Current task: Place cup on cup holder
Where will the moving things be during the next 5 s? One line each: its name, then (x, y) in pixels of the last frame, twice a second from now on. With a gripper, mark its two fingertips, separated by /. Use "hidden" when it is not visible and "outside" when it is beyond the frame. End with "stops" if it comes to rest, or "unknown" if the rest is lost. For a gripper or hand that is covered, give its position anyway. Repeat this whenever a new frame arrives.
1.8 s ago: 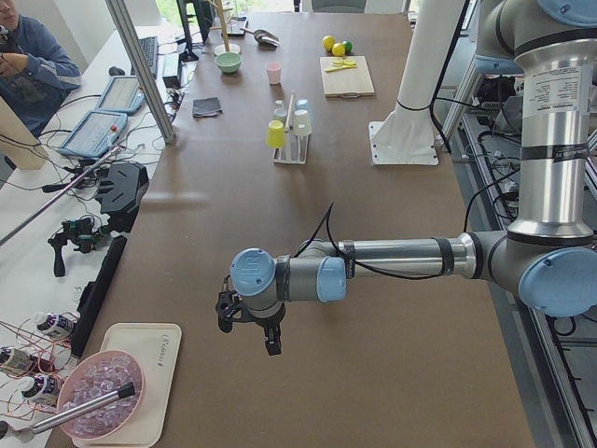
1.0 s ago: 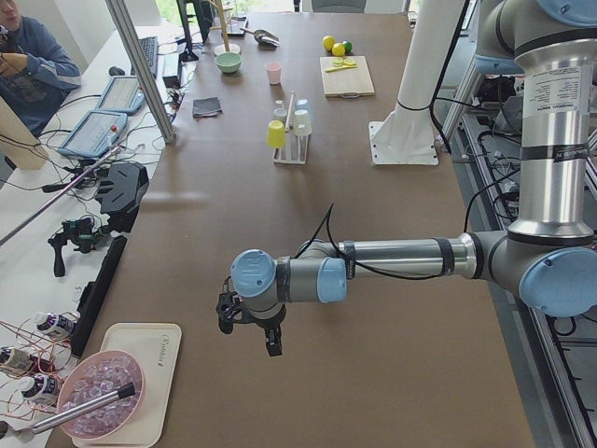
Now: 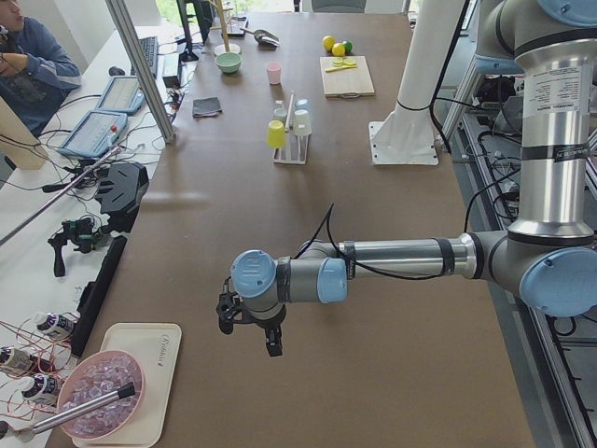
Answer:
robot's left gripper: (278, 348)/(275, 313) (278, 348)/(275, 314) (278, 349)/(275, 314) (285, 348)/(282, 313) (284, 334)/(283, 301) (274, 312)/(275, 283) (261, 300)/(266, 273) (263, 284)/(271, 260) (269, 278)/(278, 256) (276, 277)/(285, 254) (281, 268)/(290, 246)
robot's right gripper: (294, 9)/(296, 1) (294, 9)/(296, 1) (294, 9)/(296, 0) (293, 7)/outside (287, 6)/outside (275, 17)/(276, 8) (257, 28)/(258, 19) (245, 35)/(246, 26) (237, 45)/(239, 36) (236, 57)/(237, 49) (243, 67)/(242, 58)

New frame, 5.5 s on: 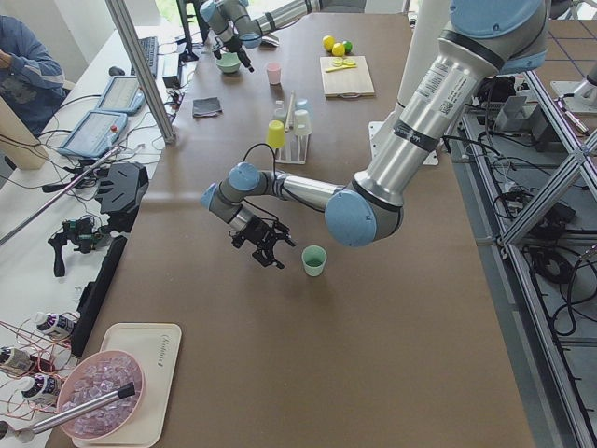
robot's left gripper: (284, 268)/(296, 248) (285, 268)/(300, 249) (291, 270)/(304, 251) (294, 270)/(307, 250) (297, 272)/(310, 252) (300, 274)/(314, 253) (303, 274)/(316, 254) (305, 274)/(318, 254) (310, 275)/(321, 254) (310, 271)/(322, 250) (318, 278)/(330, 256)
robot's right gripper: (253, 70)/(249, 62) (257, 69)/(252, 61) (256, 72)/(252, 64) (261, 76)/(257, 68) (264, 80)/(259, 71) (266, 81)/(260, 72) (269, 81)/(262, 72) stops

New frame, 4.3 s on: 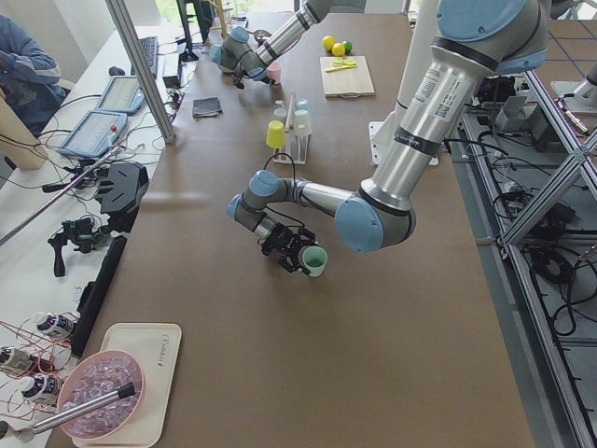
green cup: (314, 260) (317, 261) (320, 262) (321, 262) (313, 245) (301, 221) (289, 198) (284, 172) (282, 145) (283, 121) (298, 112)
pink cup: (273, 73) (273, 73) (273, 73) (273, 73) (273, 73) (273, 73) (273, 73) (272, 72) (269, 70) (264, 63) (250, 43)
robot's left gripper: (310, 273)/(322, 252) (314, 274)/(326, 253) (320, 279)/(331, 258) (323, 278)/(332, 262) (311, 264)/(321, 249) (301, 243)/(310, 230) (289, 215)/(295, 201) (277, 185)/(285, 170) (266, 158)/(277, 145) (275, 133)/(286, 122) (290, 124)/(301, 115)
robot's right gripper: (273, 81)/(266, 73) (273, 80)/(266, 73) (274, 79)/(266, 71) (275, 80)/(267, 72) (276, 80)/(268, 72) (277, 80)/(269, 72) (278, 80)/(270, 72) (278, 80)/(270, 73) (276, 78)/(270, 72) (269, 71)/(263, 65) (247, 49)/(242, 43)

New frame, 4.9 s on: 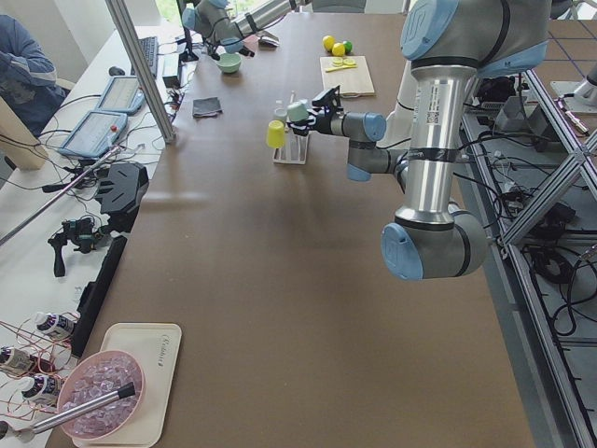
green cup: (298, 112) (299, 111) (300, 109) (298, 110) (298, 111) (298, 113) (299, 125) (300, 135) stops
pink cup: (250, 44) (250, 38) (250, 32) (255, 39) (254, 44) (249, 48) (245, 55) (243, 62) (248, 66) (252, 70) (257, 74)
robot's left gripper: (288, 124)/(299, 114) (294, 125)/(304, 117) (291, 119)/(300, 111) (288, 118)/(297, 110) (287, 122)/(295, 113) (287, 123)/(295, 114) (287, 124)/(295, 114) (287, 126)/(297, 113) (285, 123)/(296, 110) (281, 108)/(294, 95) (253, 124)/(269, 112)
robot's right gripper: (250, 53)/(244, 46) (238, 35)/(233, 29) (246, 39)/(240, 33) (257, 47)/(251, 41) (256, 53)/(249, 47) (247, 56)/(239, 50) (242, 58)/(232, 52) (242, 69)/(231, 63) (248, 70)/(237, 68) (251, 74)/(240, 75) (258, 70)/(246, 72)

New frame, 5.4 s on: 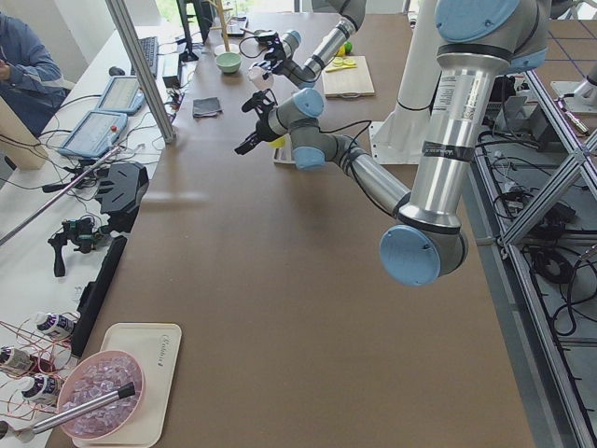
pink cup: (260, 77) (259, 86) (265, 91) (270, 91) (274, 91) (272, 91) (273, 93) (274, 94) stops
robot's left gripper: (236, 152)/(251, 137) (231, 212)/(239, 190) (240, 280)/(239, 251) (262, 325)/(252, 291) (272, 332)/(261, 298) (267, 339)/(263, 303) (264, 343)/(267, 306) stops
robot's right gripper: (260, 78)/(247, 79) (259, 87)/(245, 84) (265, 93)/(252, 91) (273, 92)/(259, 91) (275, 90)/(261, 89) (271, 92)/(257, 90) (273, 94)/(259, 93) (276, 95)/(262, 94) stops

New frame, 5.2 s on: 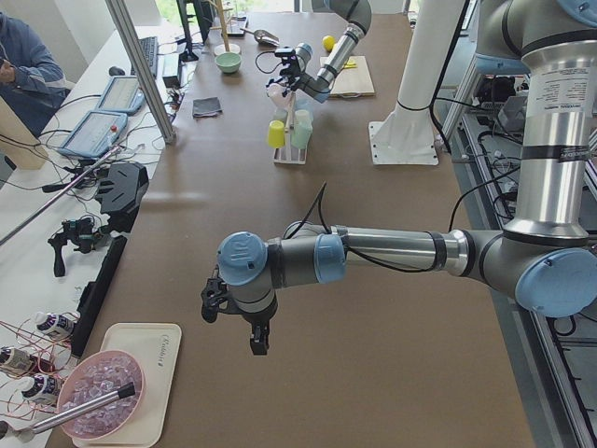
pink cup: (279, 96) (280, 101) (280, 106) stops
robot's right gripper: (280, 96)/(266, 95) (281, 93)/(267, 93) (285, 91)/(266, 91) (281, 87)/(261, 87) (255, 68)/(237, 65) (227, 68)/(214, 61) (226, 62)/(220, 52) (244, 49)/(243, 37) (261, 30)/(261, 19) (280, 10)/(281, 2) (300, 3)/outside

